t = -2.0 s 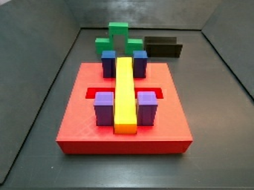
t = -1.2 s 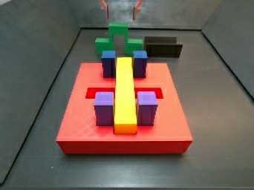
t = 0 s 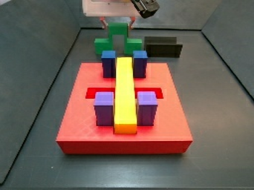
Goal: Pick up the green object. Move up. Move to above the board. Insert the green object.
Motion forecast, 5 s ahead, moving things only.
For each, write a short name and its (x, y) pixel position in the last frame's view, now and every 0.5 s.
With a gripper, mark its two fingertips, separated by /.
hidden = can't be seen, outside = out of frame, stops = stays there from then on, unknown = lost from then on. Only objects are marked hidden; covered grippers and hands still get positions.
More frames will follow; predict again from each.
green arch-shaped block: (118, 40) (118, 40) (117, 39) (116, 39) (115, 25) (114, 5) hidden hidden hidden (113, 2) (107, 33)
gripper: (126, 36)/(111, 36) (123, 36)/(113, 36) (122, 36)/(111, 36) (121, 35)/(111, 35) (121, 24)/(110, 24) outside outside outside outside outside (119, 23)/(95, 23)

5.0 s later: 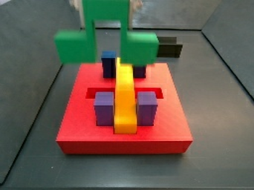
green arch-shaped block: (107, 33) (126, 59) (125, 59) (125, 60) (126, 64) (127, 68) (126, 71) (124, 73) (123, 76) stops
gripper: (119, 23)/(95, 23) (136, 51)/(114, 51) (137, 46)/(116, 46) (133, 54)/(113, 55) (131, 57)/(111, 57) (137, 62)/(118, 62) (133, 67)/(114, 67) (131, 72)/(113, 71) stops

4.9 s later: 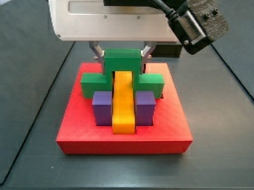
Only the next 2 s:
green arch-shaped block: (122, 77) (123, 77) (124, 81) (125, 86) (125, 90)
gripper: (132, 72)/(113, 72) (132, 71)/(113, 71) (134, 72)/(115, 72) (134, 84)/(117, 84) (134, 87)/(117, 87)

